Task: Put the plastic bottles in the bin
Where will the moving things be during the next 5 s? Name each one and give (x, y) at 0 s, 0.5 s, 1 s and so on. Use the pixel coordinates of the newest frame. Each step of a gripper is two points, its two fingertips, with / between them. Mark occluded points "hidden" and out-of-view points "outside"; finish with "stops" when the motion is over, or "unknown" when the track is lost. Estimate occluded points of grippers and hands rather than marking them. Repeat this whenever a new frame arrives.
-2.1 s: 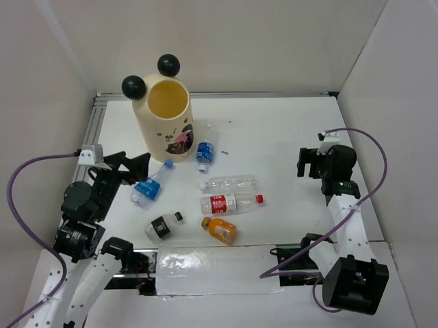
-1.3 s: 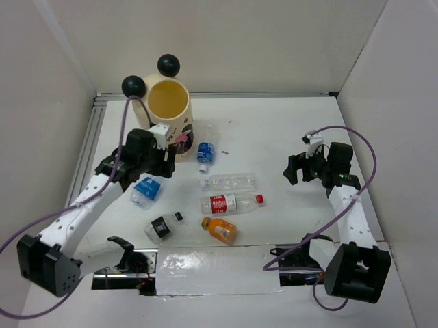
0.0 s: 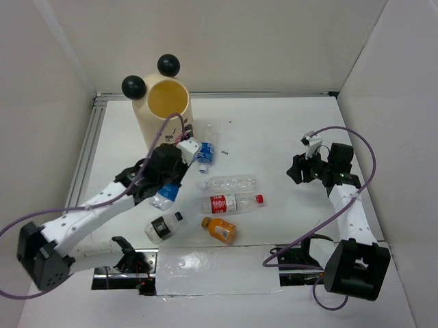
blue-capped bottle with blue label: (171, 186) (185, 114) (176, 94) (171, 96) hidden hidden hidden hidden hidden hidden hidden
white-capped bottle with blue label: (206, 148) (206, 148) (206, 148) (206, 148) (206, 148) (206, 148) (209, 147) (220, 108) (182, 76) (157, 91) hidden
robot's left gripper: (183, 168)/(183, 168) (202, 87)/(203, 87) (171, 63)/(171, 63) (161, 68)/(181, 75) (170, 113)/(195, 127) (167, 175)/(188, 188) (171, 186)/(190, 201) (179, 191)/(195, 209) (179, 197)/(195, 214) (172, 202)/(190, 219) (178, 197)/(195, 215)
robot's right gripper: (287, 172)/(298, 166) (289, 170)/(289, 170) (287, 172)/(289, 171) (278, 178)/(292, 166) (233, 130)/(249, 125) (203, 135)/(221, 135) (206, 136)/(213, 137) (227, 89)/(233, 89) (159, 64)/(162, 48) (147, 94)/(148, 81) (152, 104)/(152, 76)

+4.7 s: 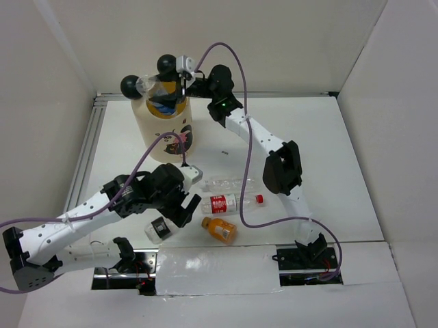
small bottle with black label: (164, 227) (164, 227) (164, 227) (164, 227) (164, 227) (186, 201) (210, 173) hidden hidden hidden hidden
robot's left gripper: (171, 203)/(190, 219) (181, 195)/(196, 214) (179, 198)/(192, 213) (171, 207)/(189, 221) (157, 215)/(177, 226) (161, 216)/(174, 224) (208, 159)/(224, 167) (162, 78)/(181, 82) (151, 77)/(169, 79) (156, 90)/(182, 94) (137, 136)/(164, 139)
robot's right gripper: (147, 100)/(148, 80) (165, 91)/(167, 64) (266, 79)/(282, 70) (298, 111)/(312, 105) (300, 120)/(311, 115) (309, 123)/(320, 117) (292, 146)/(296, 141) (279, 159)/(283, 152) (273, 162)/(278, 153) (257, 174)/(262, 153) (220, 183)/(218, 162)

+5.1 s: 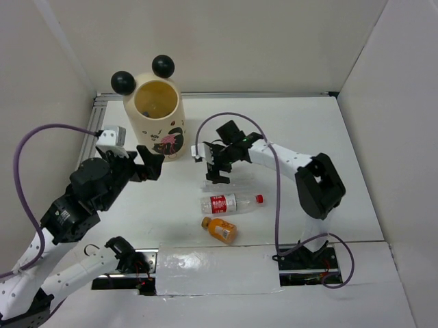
clear unlabelled bottle: (229, 184) (229, 184) (231, 180) (217, 130) (179, 87) (154, 91) (158, 108) (158, 108) (158, 108) (158, 108) hidden
bottle with red label and cap: (231, 203) (231, 203) (231, 203) (231, 203) (231, 203) (231, 203) (231, 203) (231, 203) (231, 203) (226, 191) (193, 114)
robot's left gripper: (137, 152)/(163, 154) (136, 172)/(160, 173) (144, 184)/(167, 184) (148, 188)/(170, 189) (155, 192)/(175, 193) (160, 195)/(180, 196) (171, 191)/(190, 198) (202, 180)/(213, 199) (240, 189)/(246, 212) (240, 196)/(241, 200) (202, 97)/(210, 104)
robot's right gripper: (213, 183)/(210, 162) (215, 192)/(212, 173) (224, 192)/(222, 179) (193, 141)/(193, 125) (154, 66)/(159, 41) (135, 88)/(139, 69) (139, 102)/(143, 75) (177, 62)/(177, 62) (300, 120)/(317, 114) (295, 139)/(310, 128) (288, 152)/(288, 151)

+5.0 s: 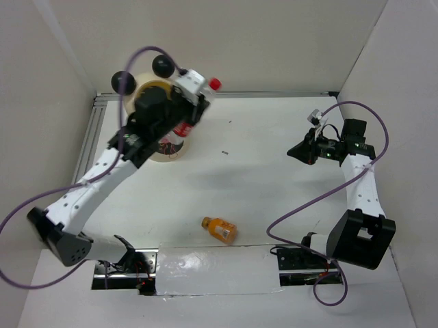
bottle with red label and cap: (192, 113) (164, 96) (162, 86) (162, 83) (166, 97) (169, 106) (171, 110) stops
cream bin with black ball ears: (156, 117) (156, 116) (154, 112) (153, 111) (155, 116) (158, 123) stops
robot's left gripper: (201, 97)/(210, 104) (167, 82)/(177, 86) (161, 67)/(171, 71) (159, 64)/(169, 66) (166, 82)/(176, 85) (157, 70)/(183, 78) (188, 140)/(197, 148) (151, 170)/(169, 177) (130, 184)/(150, 188) (124, 188)/(145, 193) (125, 188)/(145, 193)
robot's right gripper: (287, 152)/(288, 151) (283, 154)/(284, 153) (281, 155)/(282, 154) (279, 157)/(280, 156) (280, 157)/(281, 156) (278, 160)/(282, 153) (255, 174)/(257, 161) (223, 216)/(221, 199) (205, 231)/(206, 216) (211, 230)/(214, 216) (213, 233)/(215, 222)

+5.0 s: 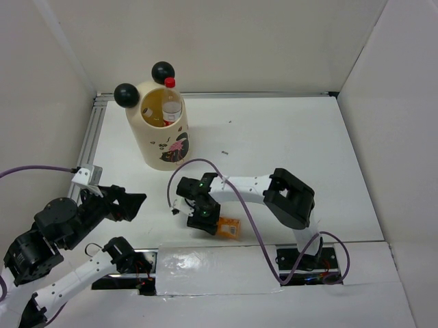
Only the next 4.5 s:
small orange bottle: (223, 227) (193, 139) (163, 107) (152, 103) (148, 105) (149, 111) (150, 111) hidden hidden hidden
robot's left gripper: (125, 188)/(145, 193) (131, 180)/(150, 188) (137, 177)/(157, 185) (139, 178)/(159, 186) (137, 179)/(157, 188) (136, 180)/(156, 189) (135, 182)/(155, 191) (135, 182)/(155, 191) (135, 181)/(156, 190) (161, 171)/(181, 182)
robot's right gripper: (213, 233)/(215, 222) (175, 139)/(177, 126) (151, 108)/(151, 90) (136, 103)/(139, 87) (133, 101)/(138, 86) (136, 110)/(141, 96) (137, 112)/(142, 98) (136, 120)/(143, 97) (131, 105)/(138, 79) (219, 120)/(239, 104)

